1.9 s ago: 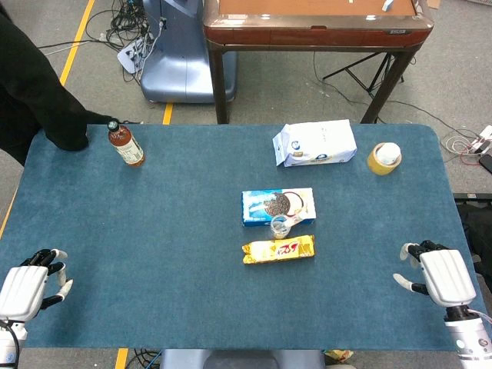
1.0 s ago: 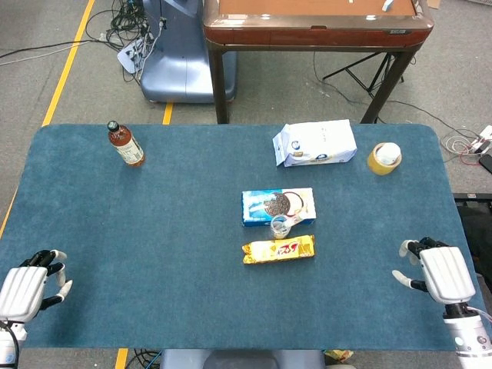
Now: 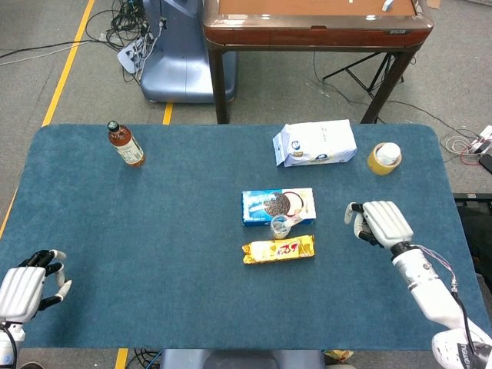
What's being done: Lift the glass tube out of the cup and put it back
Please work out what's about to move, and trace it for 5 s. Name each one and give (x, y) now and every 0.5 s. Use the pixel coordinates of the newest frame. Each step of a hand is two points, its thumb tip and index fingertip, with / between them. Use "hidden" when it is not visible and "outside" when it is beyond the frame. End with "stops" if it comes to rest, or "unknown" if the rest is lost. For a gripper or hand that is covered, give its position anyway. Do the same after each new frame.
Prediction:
glass tube with white stopper: (291, 223) (291, 223) (291, 223) (288, 224) (283, 228) stops
right robot hand: (357, 234)/(347, 222) (331, 228)/(321, 221) (319, 229)/(309, 226) (304, 231)/(295, 228) (298, 233)/(289, 228) (294, 235)/(284, 230) (294, 234)/(285, 230) (303, 215)/(297, 221) (307, 209)/(304, 209) (290, 238)/(284, 213) (287, 238)/(279, 208)

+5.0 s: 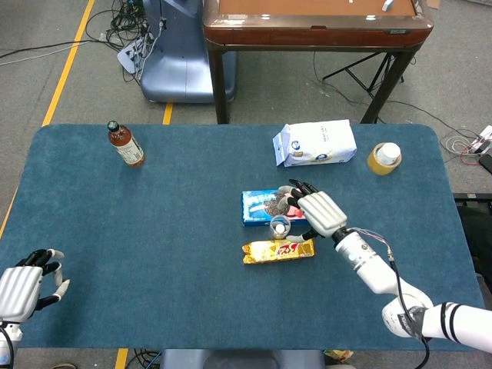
glass tube with white stopper: (280, 230) (280, 230) (280, 230) (278, 229) (277, 228) (277, 225) (282, 222) (286, 217) (289, 214) (296, 214) (328, 217)
right robot hand: (287, 238)/(279, 208) (282, 242)/(278, 218) (278, 235)/(279, 219) (279, 233)/(277, 220) (278, 231)/(276, 219) (279, 228)/(278, 216) (285, 224)/(282, 210) (289, 219)/(288, 206) (292, 217)/(291, 204) (300, 216)/(300, 204) (330, 220)/(330, 207)

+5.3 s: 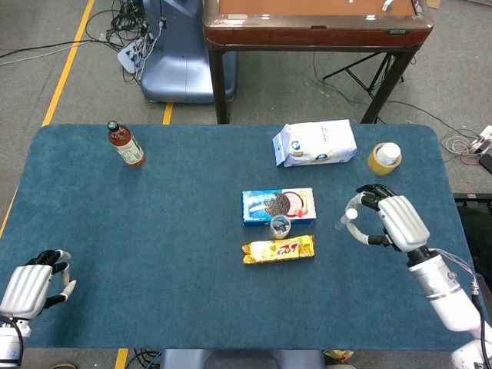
glass tube with white stopper: (347, 219) (343, 228) (349, 229) (352, 229) (351, 229) (345, 226) (347, 226) (352, 226) (345, 227) (344, 234) (341, 233)
right robot hand: (347, 223)/(348, 208) (348, 231)/(347, 218) (351, 232)/(351, 218) (353, 233)/(353, 218) (353, 233)/(353, 218) (350, 230)/(350, 217) (350, 229)/(351, 215) (353, 229)/(355, 215) (349, 229)/(349, 216) (347, 235)/(349, 222) (344, 236)/(345, 222)

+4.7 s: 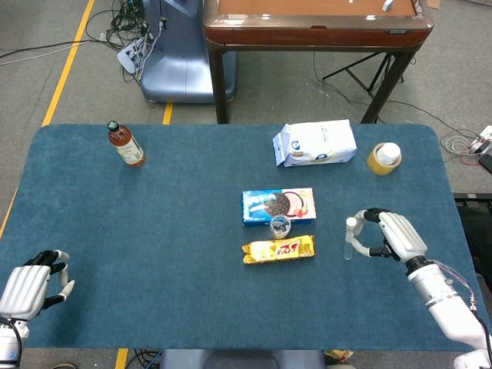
glass tube with white stopper: (350, 238) (335, 231) (320, 219) (303, 210) (289, 208) (288, 212) (287, 216) (286, 219) (287, 220) (290, 220) (291, 222)
right robot hand: (351, 238)/(354, 225) (339, 234)/(338, 221) (325, 223)/(324, 210) (308, 215)/(307, 200) (296, 213)/(295, 195) (293, 217)/(292, 198) (291, 220)/(290, 201) (289, 221)/(288, 203) (289, 223)/(287, 205) (285, 232)/(287, 213) (291, 231)/(295, 211)

